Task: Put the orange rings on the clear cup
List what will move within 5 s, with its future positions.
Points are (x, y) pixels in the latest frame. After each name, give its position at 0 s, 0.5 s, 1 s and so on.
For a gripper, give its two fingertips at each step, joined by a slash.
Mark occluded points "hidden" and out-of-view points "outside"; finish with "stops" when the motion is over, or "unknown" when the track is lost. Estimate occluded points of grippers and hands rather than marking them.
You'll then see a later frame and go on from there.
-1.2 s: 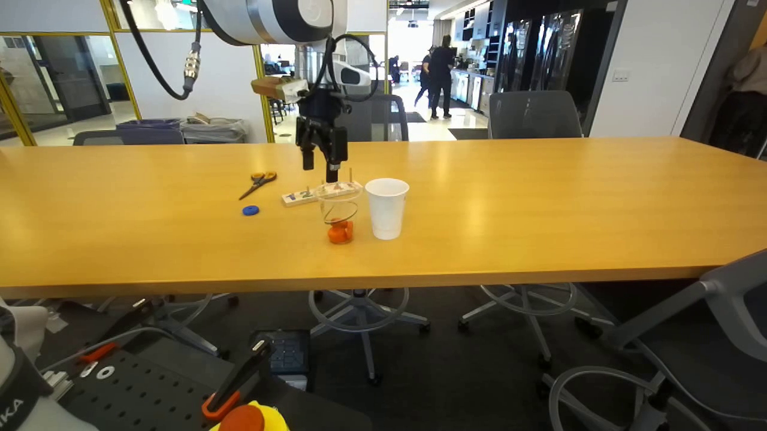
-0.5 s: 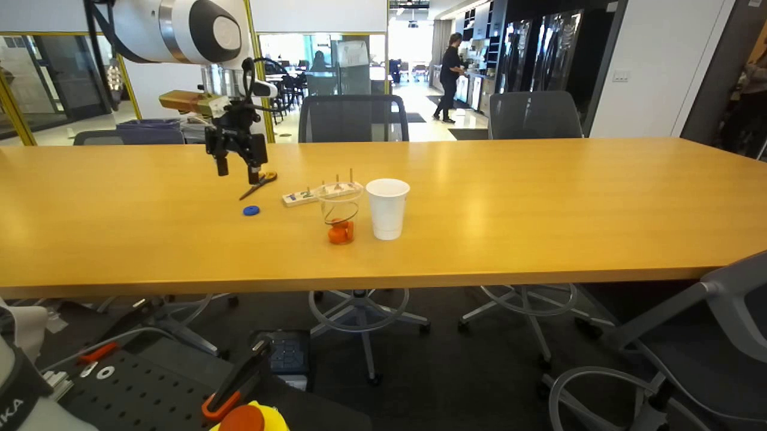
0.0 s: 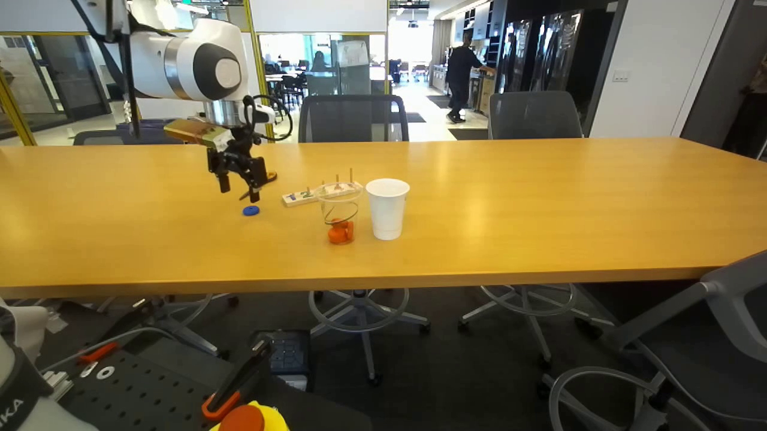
blue ring: (251, 211) (251, 211) (251, 211) (251, 211) (252, 211) (277, 201) (328, 178) (364, 164) (389, 157) (388, 169) hidden
gripper: (254, 202)/(227, 193) (257, 213)/(231, 203) (266, 217)/(239, 209) (267, 215)/(242, 208) (261, 212)/(250, 210) (274, 209)/(263, 207) (330, 180)/(320, 178) (383, 160)/(374, 155) (397, 162)/(388, 157) (397, 174)/(388, 169) (398, 183)/(387, 175)

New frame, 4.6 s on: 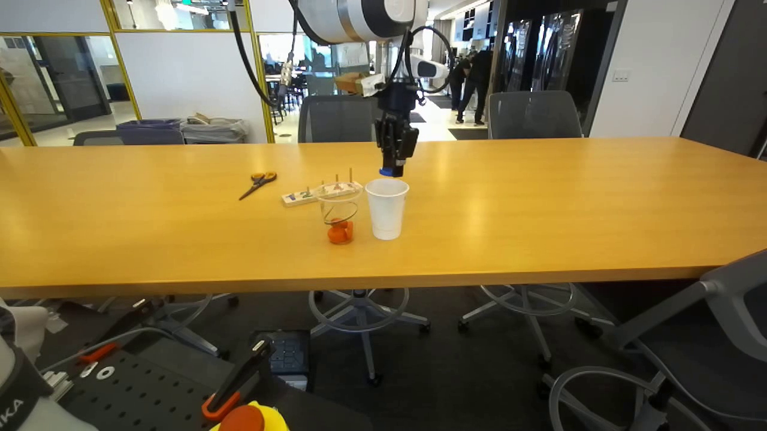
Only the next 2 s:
gripper: (397, 177)/(388, 172) (399, 183)/(386, 174) (390, 167)/(373, 157) (336, 140)/(318, 130) (282, 134)/(258, 120)

